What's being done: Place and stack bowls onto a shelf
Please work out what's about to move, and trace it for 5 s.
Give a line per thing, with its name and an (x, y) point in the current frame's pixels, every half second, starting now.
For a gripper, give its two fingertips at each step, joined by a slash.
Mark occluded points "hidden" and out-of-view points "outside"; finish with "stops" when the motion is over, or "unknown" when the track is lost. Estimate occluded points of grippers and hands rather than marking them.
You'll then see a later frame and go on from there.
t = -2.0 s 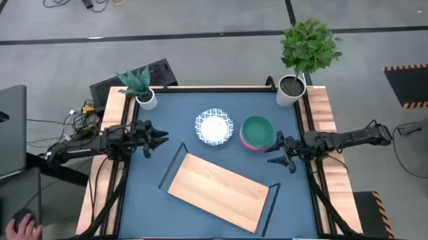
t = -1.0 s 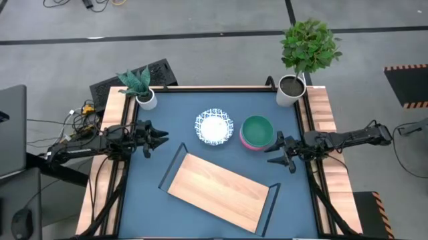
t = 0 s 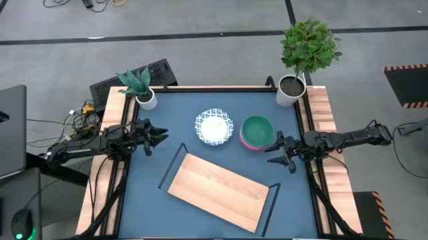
robot's left gripper: (168, 131)/(169, 136) (167, 128)/(168, 130) (157, 115)/(154, 117) (162, 113)/(160, 114) (166, 106)/(165, 108) (168, 107)/(167, 108) (170, 109)/(169, 111) stops
robot's right gripper: (267, 160)/(264, 151) (266, 158)/(264, 149) (268, 150)/(265, 146) (279, 136)/(271, 137) (286, 109)/(289, 104) (278, 114)/(283, 109) (263, 114)/(267, 109) (261, 116)/(264, 111) (261, 119)/(264, 115) (262, 117)/(263, 117) (264, 114)/(264, 113)

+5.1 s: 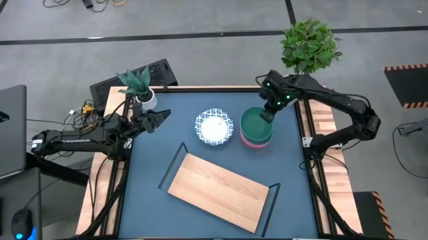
green bowl: (257, 124) (236, 130) (215, 151) (205, 167) (201, 174) (199, 177) stops
robot's right gripper: (263, 112)/(263, 111) (241, 117)/(241, 117) (218, 137)/(218, 136) (206, 153)/(206, 153) (202, 161)/(202, 160) (200, 162)/(200, 161) (202, 165)/(202, 159) (216, 125)/(219, 116) (264, 112)/(270, 106) (269, 125)/(276, 121) (266, 123)/(272, 119)

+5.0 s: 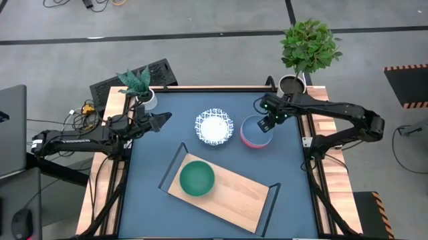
blue bowl: (257, 131) (257, 131) (258, 131) (256, 130) (253, 128) (251, 126) (240, 126) (225, 128) (219, 138) (214, 152) (208, 167)
robot's left gripper: (170, 113)/(172, 113) (170, 113)/(172, 113) (170, 113)/(172, 113) (170, 113)/(172, 113) (170, 113)/(172, 113) (170, 112)/(171, 113) (170, 112)/(171, 113) (172, 116)/(173, 116) (175, 123)/(175, 124) (175, 124)/(175, 124) (175, 127)/(176, 127)
robot's right gripper: (266, 123)/(272, 119) (268, 126)/(273, 122) (269, 126)/(272, 123) (270, 127)/(270, 126) (269, 123)/(269, 123) (263, 118)/(263, 118) (252, 115)/(252, 115) (237, 120)/(237, 120) (229, 128)/(229, 128) (218, 143)/(218, 142) (217, 154)/(217, 154)

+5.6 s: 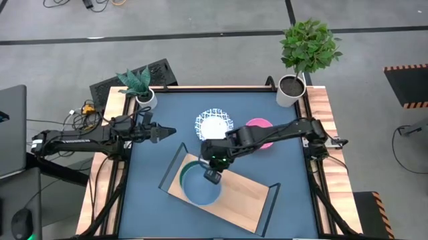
robot's right gripper: (210, 168)/(210, 167) (209, 163)/(209, 163) (208, 163)/(208, 162) (206, 165)/(209, 160) (204, 162)/(205, 160) (202, 158)/(202, 158) (202, 161)/(202, 161) (213, 154)/(213, 153) (240, 148)/(244, 142) (247, 146)/(253, 137) (248, 149)/(254, 141)

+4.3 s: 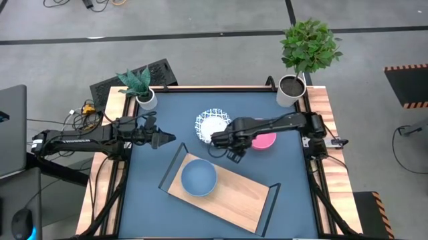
pink bowl: (260, 134) (260, 134) (260, 134) (260, 134) (260, 134) (261, 133) (260, 129) (241, 134) (218, 141) (201, 149) (200, 162)
robot's right gripper: (244, 148)/(249, 138) (247, 150)/(253, 142) (248, 146)/(252, 139) (246, 144)/(250, 139) (250, 145)/(254, 141) (252, 144)/(252, 143) (252, 140)/(252, 140) (236, 141)/(236, 140) (224, 161)/(223, 161) (216, 167)/(215, 166) (214, 179)/(214, 178)

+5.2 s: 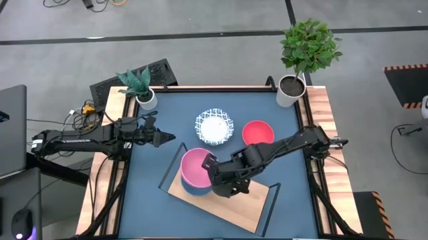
robot's right gripper: (216, 179)/(216, 179) (218, 181)/(218, 181) (219, 180)/(218, 179) (218, 182)/(214, 179) (214, 184)/(209, 177) (212, 176)/(212, 175) (214, 180)/(213, 179) (211, 180)/(211, 180) (208, 186)/(208, 185) (210, 172)/(209, 170) (246, 134)/(248, 129)

